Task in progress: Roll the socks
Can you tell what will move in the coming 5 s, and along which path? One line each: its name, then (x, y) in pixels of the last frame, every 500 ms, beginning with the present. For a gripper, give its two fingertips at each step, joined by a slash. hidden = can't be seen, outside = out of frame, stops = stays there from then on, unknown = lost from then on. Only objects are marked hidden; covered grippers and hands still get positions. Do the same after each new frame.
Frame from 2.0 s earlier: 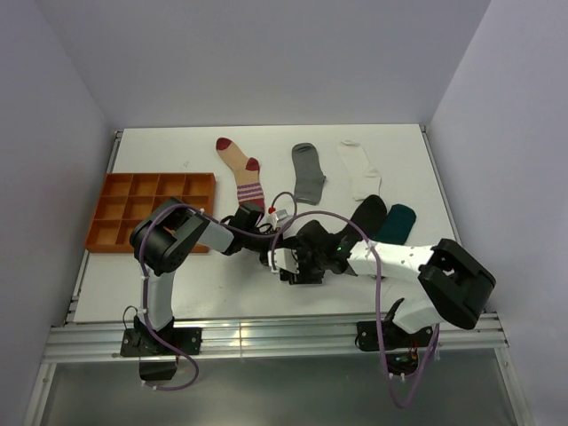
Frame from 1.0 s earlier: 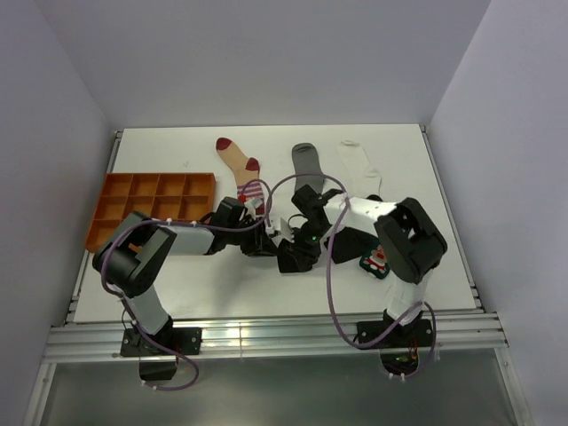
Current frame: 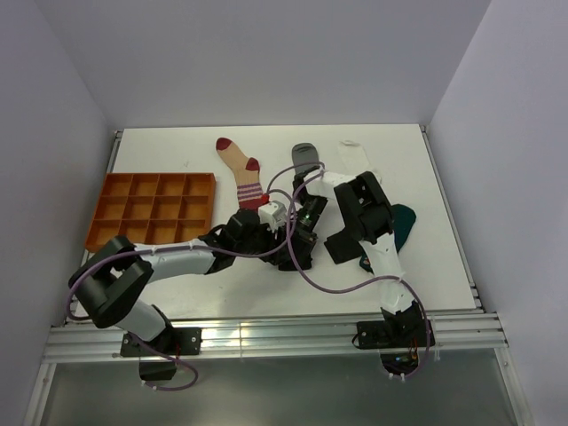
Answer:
robot's left gripper: (282, 248)/(293, 255) (287, 259)/(293, 264) (294, 265)/(294, 265) (296, 262)/(296, 262) (288, 262)/(288, 262) (286, 263)/(286, 263) (286, 264)/(286, 264) (285, 264)/(285, 264) (283, 263)/(284, 262) (273, 260)/(279, 258) (264, 248)/(274, 246)
robot's right gripper: (299, 266)/(301, 265) (300, 265)/(301, 265) (303, 268)/(306, 266) (307, 246)/(311, 240) (317, 237)/(322, 228) (307, 274)/(307, 257) (296, 272)/(295, 255) (294, 269)/(292, 256) (292, 265)/(291, 259) (295, 264)/(295, 260) (297, 265)/(297, 262)

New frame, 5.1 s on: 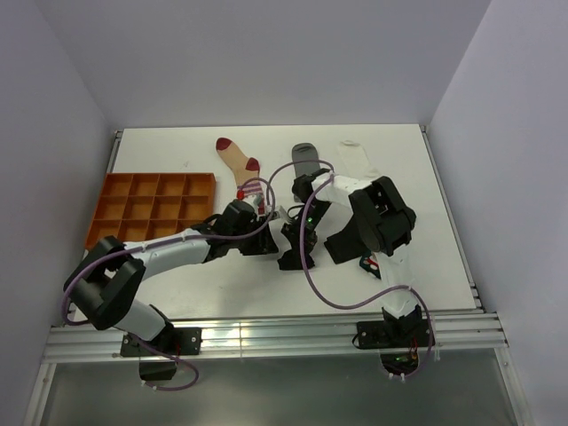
robot's left gripper: (266, 250)/(277, 249) (276, 250)/(289, 253) (286, 256)/(293, 259) (293, 255)/(293, 255) (292, 251)/(292, 251) (292, 251)/(292, 251) (293, 252)/(293, 252) (293, 254)/(293, 254) (288, 253)/(292, 253) (265, 242)/(274, 240) (252, 239)/(263, 239)
robot's right gripper: (297, 265)/(298, 263) (298, 264)/(299, 263) (298, 264)/(299, 263) (299, 260)/(302, 257) (316, 244)/(320, 239) (324, 252)/(327, 238) (309, 261)/(309, 243) (308, 265)/(307, 249) (305, 258)/(305, 251) (300, 257)/(300, 250) (299, 256)/(299, 250)

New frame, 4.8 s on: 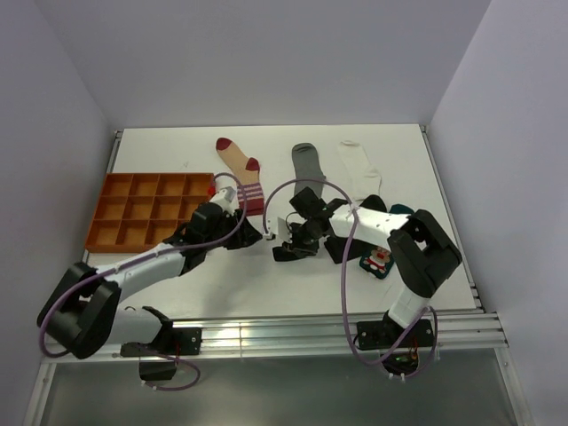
small black sock bundle: (291, 253) (290, 250) (296, 250) (302, 252) (306, 254) stops
robot's left gripper: (252, 236)/(261, 235) (269, 237)/(282, 242) (281, 241)/(294, 251) (284, 244)/(297, 256) (289, 249)/(301, 261) (291, 253)/(304, 265) (297, 255)/(309, 271) (306, 259)/(316, 276) (303, 257)/(312, 274) (299, 252)/(308, 270) (299, 254)/(307, 271)
robot's right gripper: (299, 256)/(299, 250) (299, 255)/(299, 249) (300, 255)/(300, 251) (305, 262)/(305, 258) (311, 266)/(312, 263) (316, 269)/(317, 266) stops

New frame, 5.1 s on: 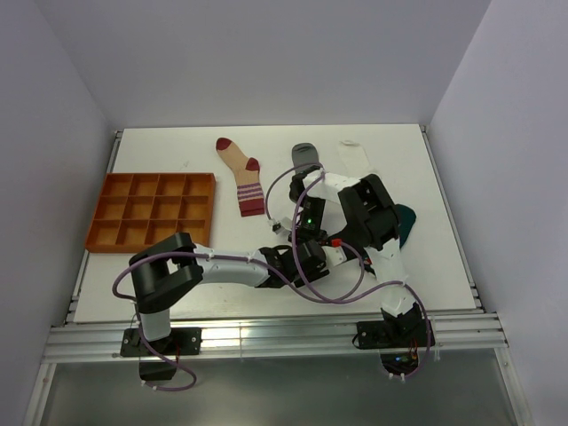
small black sock bundle: (310, 254) (310, 253) (310, 250) (303, 244) (259, 193) hidden hidden (149, 185) stops
robot's left gripper: (300, 257)/(307, 272) (305, 262)/(309, 270) (306, 258)/(311, 264) (297, 252)/(303, 257) (254, 203)/(261, 204) (144, 167)/(151, 163) (124, 176)/(130, 172) (132, 185)/(138, 183) (139, 187)/(145, 185) (145, 190)/(151, 188) (147, 193)/(153, 190)
robot's right gripper: (317, 269)/(318, 266) (319, 269)/(320, 267) (317, 258)/(320, 253) (318, 224)/(322, 219) (327, 206)/(332, 201) (326, 195)/(331, 191) (324, 199)/(329, 195) (324, 199)/(328, 195) (324, 201)/(329, 198) (325, 205)/(329, 201) (326, 208)/(331, 205)

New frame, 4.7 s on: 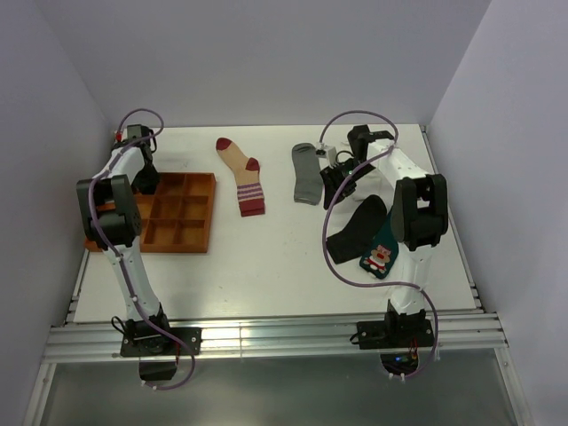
long black sock: (358, 230) (358, 230) (358, 230) (358, 230) (358, 230) (352, 233) (336, 231) (318, 227) (308, 225) stops
gray sock: (308, 174) (308, 174) (308, 174) (308, 174) (308, 174) (308, 174) (305, 171) (301, 167) stops
robot's left gripper: (146, 192)/(152, 189) (146, 193)/(154, 188) (145, 191)/(158, 184) (137, 177)/(151, 170) (153, 145)/(168, 138) (186, 149)/(201, 143) (188, 154)/(203, 148) (200, 160)/(216, 154) (204, 156)/(219, 151) (208, 146)/(223, 141) (210, 146)/(224, 141)
robot's right gripper: (325, 208)/(329, 204) (326, 207)/(331, 204) (326, 204)/(331, 200) (329, 200)/(334, 196) (349, 221)/(357, 216) (349, 232)/(357, 226) (311, 227)/(317, 219) (303, 223)/(308, 212) (303, 236)/(309, 224) (296, 253)/(302, 241) (298, 256)/(303, 246)

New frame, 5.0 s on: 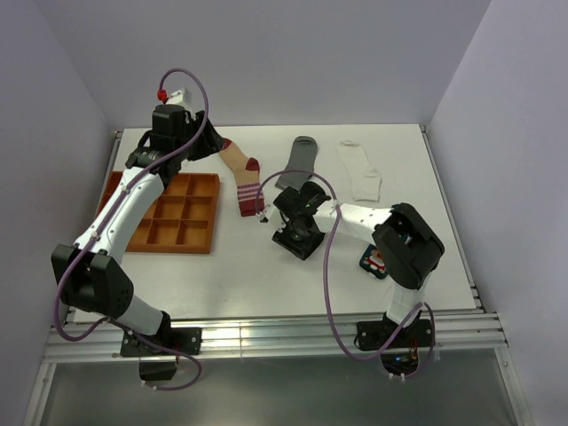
long black sock: (308, 225) (310, 226) (312, 228) (313, 232) (313, 235) (313, 235) (312, 237) (312, 237) (315, 237) (308, 237) (301, 237)
robot's left gripper: (209, 146)/(224, 140) (218, 150)/(231, 145) (248, 190)/(249, 190) (293, 227)/(300, 230) (308, 241)/(314, 246) (306, 241)/(312, 247) (303, 244)/(309, 250) (302, 248)/(306, 252) (308, 247)/(308, 247) (292, 253)/(292, 253) (292, 254)/(292, 254)
robot's right gripper: (297, 255)/(303, 245) (301, 258)/(302, 254) (310, 258)/(311, 256) (313, 257)/(315, 256) (315, 256)/(316, 256) (315, 256)/(316, 256) (315, 256)/(316, 256) (315, 256)/(316, 256) (317, 257)/(319, 257) (325, 233)/(330, 230) (326, 233)/(330, 227)

